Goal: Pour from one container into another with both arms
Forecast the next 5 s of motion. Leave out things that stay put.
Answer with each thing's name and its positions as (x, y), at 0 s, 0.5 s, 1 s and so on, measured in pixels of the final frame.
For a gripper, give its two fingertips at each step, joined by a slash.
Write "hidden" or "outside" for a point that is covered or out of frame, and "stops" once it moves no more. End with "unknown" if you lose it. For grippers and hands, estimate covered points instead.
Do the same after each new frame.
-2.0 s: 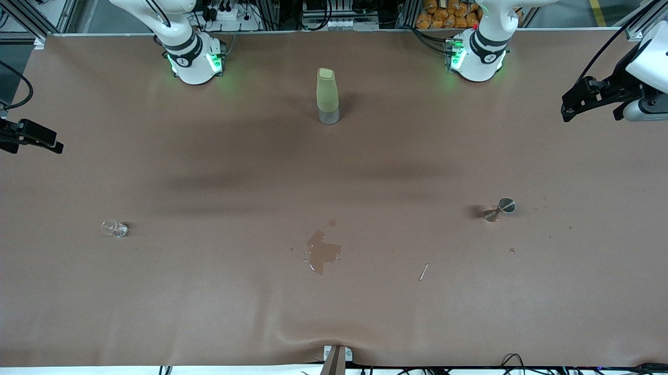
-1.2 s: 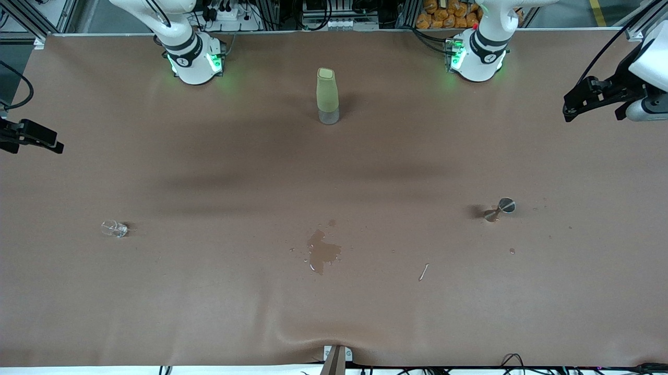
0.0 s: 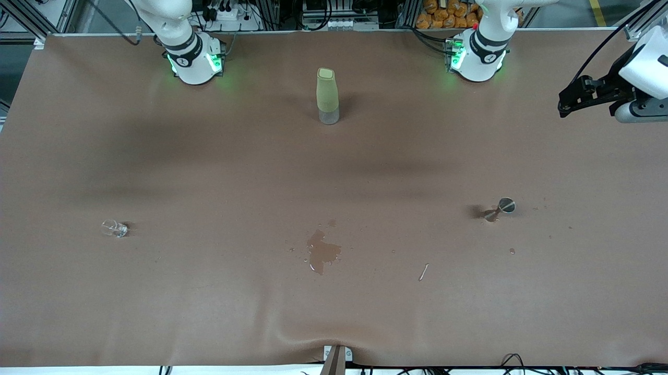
robot's left gripper: (562, 114)/(608, 112) (561, 114)/(606, 114) (552, 120)/(596, 127) (554, 140)/(591, 150) (557, 145)/(585, 162) (561, 146)/(578, 169) (554, 149)/(563, 177) (538, 162)/(541, 192) (526, 172)/(529, 201) (517, 185)/(522, 210) (509, 192)/(513, 213)
robot's right gripper: outside outside/(4, 159) (6, 199)/(29, 174) (26, 208)/(47, 183) (47, 214)/(67, 191) (60, 225)/(80, 202) (82, 232)/(102, 210) (98, 239)/(118, 218) (102, 241)/(121, 220) (109, 246)/(129, 225) (121, 244)/(131, 233)

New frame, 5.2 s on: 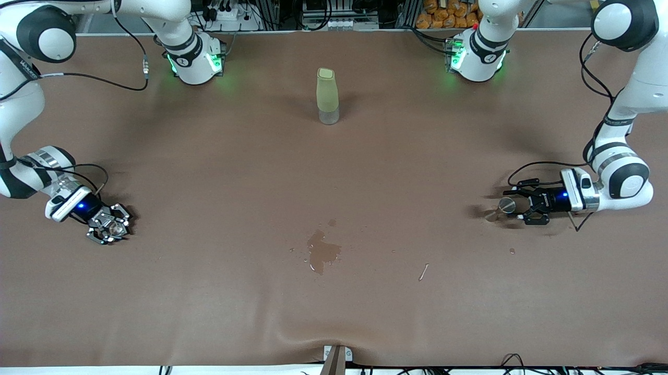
small clear glass: (115, 226) (117, 227) (130, 241) (144, 255) (165, 260) (195, 256) (234, 244) (269, 232) (274, 237) (276, 239) (290, 234)
metal jigger: (500, 209) (500, 209) (500, 210) (499, 210) (486, 213) (453, 217) (390, 222) (362, 226) (340, 233) (323, 240) (318, 244)
robot's left gripper: (504, 195)/(509, 215) (498, 202)/(502, 219) (493, 206)/(497, 222) (490, 211)/(492, 218) (488, 211)/(490, 217) (444, 218)/(444, 224) (379, 221)/(379, 227) (352, 227)/(353, 234) (331, 234)/(333, 241) (316, 241)/(318, 248) (311, 244)/(314, 251)
robot's right gripper: (124, 242)/(130, 235) (128, 241)/(131, 238) (147, 255)/(149, 252) (165, 266)/(167, 262) (187, 269)/(188, 264) (216, 263)/(217, 259) (255, 247)/(255, 242) (293, 229)/(292, 225) (297, 235)/(297, 231) (300, 238)/(299, 233) (314, 230)/(314, 225)

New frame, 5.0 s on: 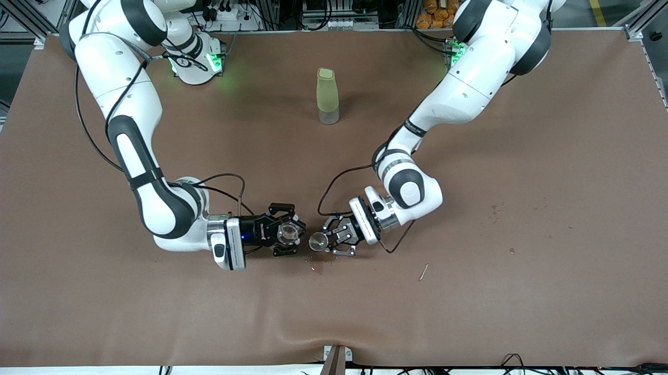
small clear glass: (289, 234) (301, 226) (299, 223) (299, 226) (299, 228) (302, 225) (305, 222) stops
robot's right gripper: (313, 230)/(313, 226) (324, 219)/(323, 214) (323, 215)/(322, 211) (323, 219)/(322, 215) (324, 220)/(323, 217) (328, 215)/(328, 212) (329, 213)/(329, 211) stops

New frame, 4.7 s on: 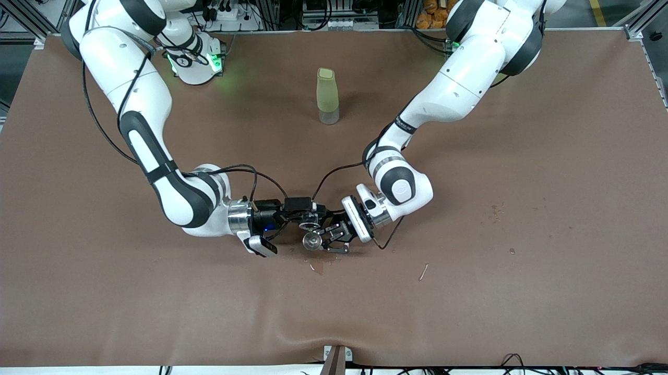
small clear glass: (310, 221) (310, 221) (311, 222) (310, 223) (310, 223) (310, 222) (309, 221) (309, 220) (307, 222) (284, 237) (247, 253)
metal jigger: (312, 243) (312, 243) (312, 243) (312, 243) (311, 242) (311, 242) (316, 246) (326, 253) (358, 270) (398, 278) (443, 267)
robot's left gripper: (306, 243)/(308, 249) (306, 243)/(309, 249) (305, 243)/(308, 249) (305, 243)/(308, 249) (304, 242)/(307, 248) (304, 241)/(307, 248) (306, 244)/(309, 250) (319, 254)/(322, 260) (349, 274)/(353, 281) (388, 283)/(391, 290) (437, 267)/(439, 275)
robot's right gripper: (334, 211)/(333, 209) (334, 216)/(333, 214) (336, 216)/(336, 214) (336, 218)/(335, 218) (336, 217)/(336, 217) (336, 217)/(335, 217) (335, 218)/(335, 218) (337, 216)/(337, 217) (335, 218)/(335, 218) (308, 237)/(309, 235) (270, 255)/(271, 252)

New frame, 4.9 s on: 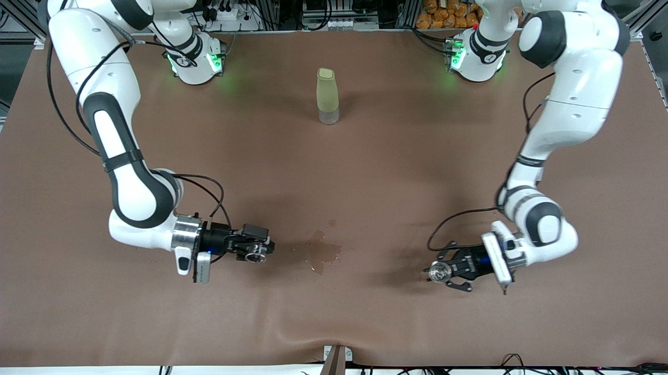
small clear glass: (256, 251) (222, 258) (187, 266) (153, 261) (136, 252) (134, 247) (135, 243) stops
metal jigger: (435, 273) (466, 250) (497, 228) (506, 213) (507, 207) (504, 203) stops
robot's left gripper: (425, 273)/(427, 280) (465, 248)/(466, 256) (487, 225)/(487, 232) (496, 211)/(496, 217) (497, 204)/(498, 210) (495, 200)/(495, 206) (504, 193)/(504, 214) (531, 190)/(531, 217) (575, 207)/(583, 234) (573, 219)/(594, 243) (549, 209)/(590, 224)
robot's right gripper: (279, 251)/(280, 248) (235, 266)/(237, 263) (206, 270)/(207, 267) (171, 267)/(173, 264) (153, 259)/(155, 256) (151, 253)/(153, 250) (149, 254)/(153, 246) (144, 260)/(156, 235) (133, 260)/(144, 234) (113, 261)/(124, 234) (110, 273)/(119, 243)

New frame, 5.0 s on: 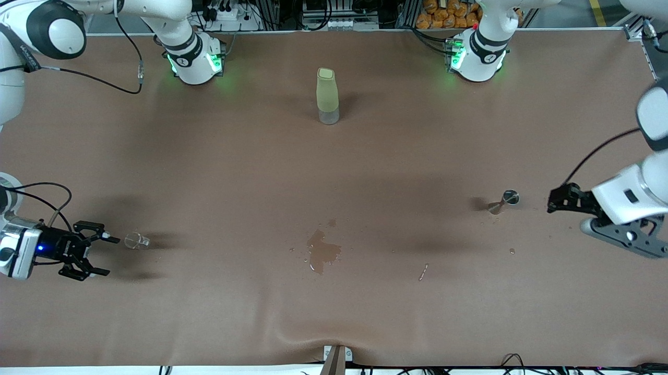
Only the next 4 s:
robot's left gripper: (551, 210)/(591, 226) (561, 169)/(605, 174) (570, 115)/(617, 117) (569, 101)/(615, 102) (596, 108)/(643, 106) (596, 112)/(644, 110) (595, 113)/(643, 111) (592, 125)/(640, 124) (593, 127)/(641, 126)
robot's right gripper: (109, 273)/(118, 243) (114, 274)/(124, 243) (103, 264)/(120, 228) (98, 234)/(121, 198) (76, 196)/(106, 164) (63, 161)/(98, 140) (39, 137)/(79, 131) (29, 129)/(72, 128) (19, 127)/(62, 128)

